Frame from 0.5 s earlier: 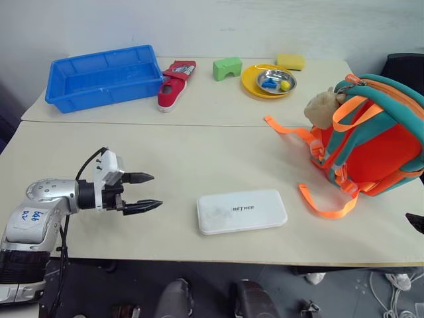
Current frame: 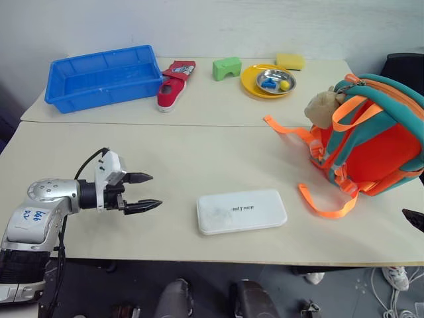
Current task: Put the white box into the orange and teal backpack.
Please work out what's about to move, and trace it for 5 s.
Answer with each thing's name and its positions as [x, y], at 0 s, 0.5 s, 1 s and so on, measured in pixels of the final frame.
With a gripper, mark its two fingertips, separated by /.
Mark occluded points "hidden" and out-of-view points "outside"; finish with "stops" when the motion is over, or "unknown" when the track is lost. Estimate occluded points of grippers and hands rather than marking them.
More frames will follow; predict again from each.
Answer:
white plastic box: [242, 211] [243, 211] [245, 210] [247, 209] [247, 209] [247, 208] [245, 203] [243, 191] [228, 147] [221, 121] [202, 115]
orange and teal backpack: [372, 137] [373, 137] [374, 138] [375, 139] [376, 141] [377, 143] [377, 143] [376, 142] [374, 139] [374, 136] [359, 130]
beige plush keychain: [323, 109] [324, 109] [325, 109] [326, 110] [327, 112] [329, 114] [329, 114] [328, 113] [326, 111] [327, 108] [307, 111]
left gripper: [162, 202]/[153, 178] [178, 205]/[173, 190] [194, 209]/[192, 202] [204, 206]/[203, 204] [212, 203]/[208, 204] [219, 201]/[214, 203] [234, 199]/[227, 202] [232, 190]/[227, 192] [215, 150]/[211, 152] [211, 126]/[207, 129] [196, 120]/[193, 123]
right gripper: [402, 209]/[403, 212] [355, 210]/[356, 212] [308, 210]/[309, 213] [290, 210]/[290, 213] [290, 210]/[290, 213] [290, 210]/[290, 213] [287, 208]/[288, 211] [292, 208]/[295, 209] [313, 197]/[327, 188] [310, 137]/[335, 133] [291, 143]/[315, 138]

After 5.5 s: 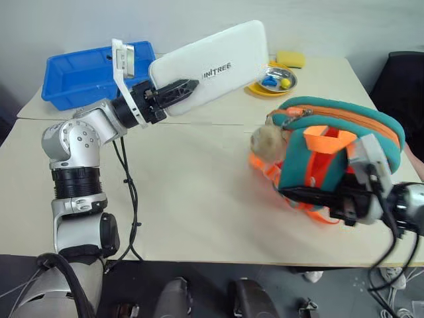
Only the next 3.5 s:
white plastic box: [209, 68] [240, 98] [250, 126] [301, 140] hidden hidden hidden hidden
orange and teal backpack: [335, 154] [331, 168] [335, 167] [329, 160] [323, 160] [330, 164] stops
beige plush keychain: [269, 142] [282, 161] [289, 165] [283, 158] [268, 152] [277, 152] [268, 146] [246, 138]
left gripper: [199, 82]/[196, 87] [217, 113]/[214, 113] [228, 136]/[227, 129] [284, 151]/[285, 141] [255, 150]/[255, 119] [271, 154]/[270, 117] [259, 149]/[261, 128] [237, 141]/[238, 129]
right gripper: [278, 191]/[307, 174] [313, 205]/[342, 187] [318, 200]/[343, 183] [303, 187]/[329, 173] [297, 195]/[321, 181] [294, 196]/[319, 182] [296, 197]/[322, 184] [301, 199]/[328, 186]

